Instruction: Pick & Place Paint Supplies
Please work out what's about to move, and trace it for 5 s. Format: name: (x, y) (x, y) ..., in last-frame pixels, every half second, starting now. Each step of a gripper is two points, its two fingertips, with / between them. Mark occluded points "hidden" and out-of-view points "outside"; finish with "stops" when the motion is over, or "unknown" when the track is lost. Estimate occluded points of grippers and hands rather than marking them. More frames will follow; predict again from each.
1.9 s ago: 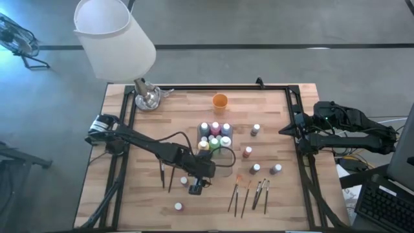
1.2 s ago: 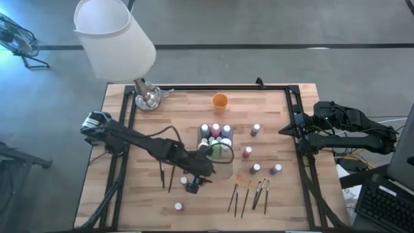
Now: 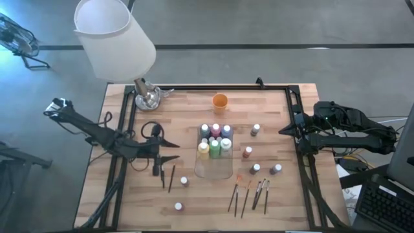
robot's left gripper: (179, 147)/(179, 156) (179, 157)/(178, 166) (175, 173)/(174, 183) (175, 182)/(174, 191) (177, 179)/(175, 191) (180, 177)/(179, 189) (183, 175)/(182, 187) (185, 175)/(185, 186) stops

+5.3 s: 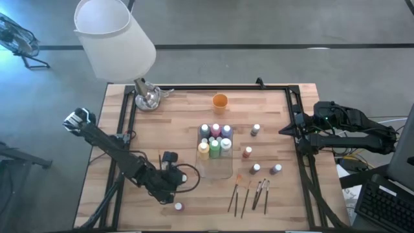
small dark brown paint bottle with white cap: (185, 179) (193, 171) (210, 161) (212, 163) (211, 163) (208, 161) hidden hidden hidden hidden hidden
robot's left gripper: (185, 174)/(185, 181) (195, 165)/(195, 172) (209, 157)/(209, 164) (215, 158)/(215, 164) (214, 159)/(215, 165) (208, 154)/(209, 160) (205, 155)/(207, 160) (205, 155)/(207, 161) (205, 156)/(207, 162) stops

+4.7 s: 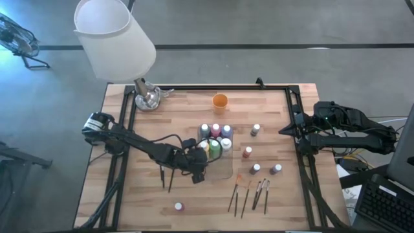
robot's left gripper: (205, 156)/(207, 164) (203, 155)/(205, 163) (202, 154)/(203, 163) (191, 172)/(191, 182) (177, 199)/(176, 208) (174, 207)/(171, 216) (173, 203)/(170, 217) (176, 197)/(174, 210) (178, 199)/(176, 212) stops

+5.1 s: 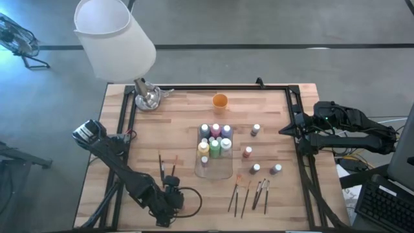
small magenta paint bottle with white cap: (179, 207) (179, 207) (180, 206) (180, 206) (185, 204) (202, 179) (204, 168) (203, 167) hidden hidden hidden
robot's left gripper: (181, 199)/(178, 212) (181, 200)/(179, 212) (181, 202)/(179, 210) (180, 203)/(179, 209) (185, 201)/(183, 207) (201, 174)/(201, 182) (203, 164)/(204, 170) stops

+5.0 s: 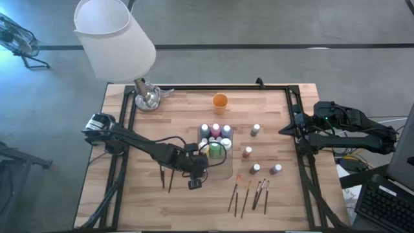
robot's left gripper: (203, 166)/(204, 171) (203, 165)/(204, 172) (203, 166)/(204, 174) (200, 165)/(201, 175) (194, 156)/(193, 167) (187, 141)/(186, 153) (178, 139)/(177, 151) (177, 143)/(176, 154) stops
robot's right gripper: (278, 133)/(278, 133) (278, 133)/(278, 133) (278, 133)/(278, 133) (278, 133)/(278, 133) (278, 133)/(278, 133) (278, 132)/(278, 132) (276, 121)/(276, 121) (266, 117)/(266, 116) (260, 121)/(265, 115) (256, 127)/(261, 121) (254, 127)/(259, 121)

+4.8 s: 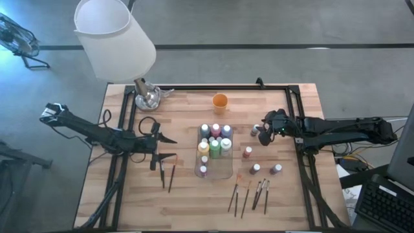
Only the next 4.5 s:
small dark gray paint bottle with white cap: (255, 130) (255, 130) (255, 130) (254, 129) (252, 129) (247, 139) (239, 158) (223, 167) (219, 163) (218, 161)
robot's right gripper: (255, 127)/(260, 121) (252, 130)/(256, 124) (253, 129)/(256, 124) (253, 128)/(256, 125) (250, 126)/(252, 123) (248, 135)/(249, 131) (243, 159)/(243, 153) (223, 170)/(223, 164) (219, 163)/(220, 159) (218, 158)/(220, 154)

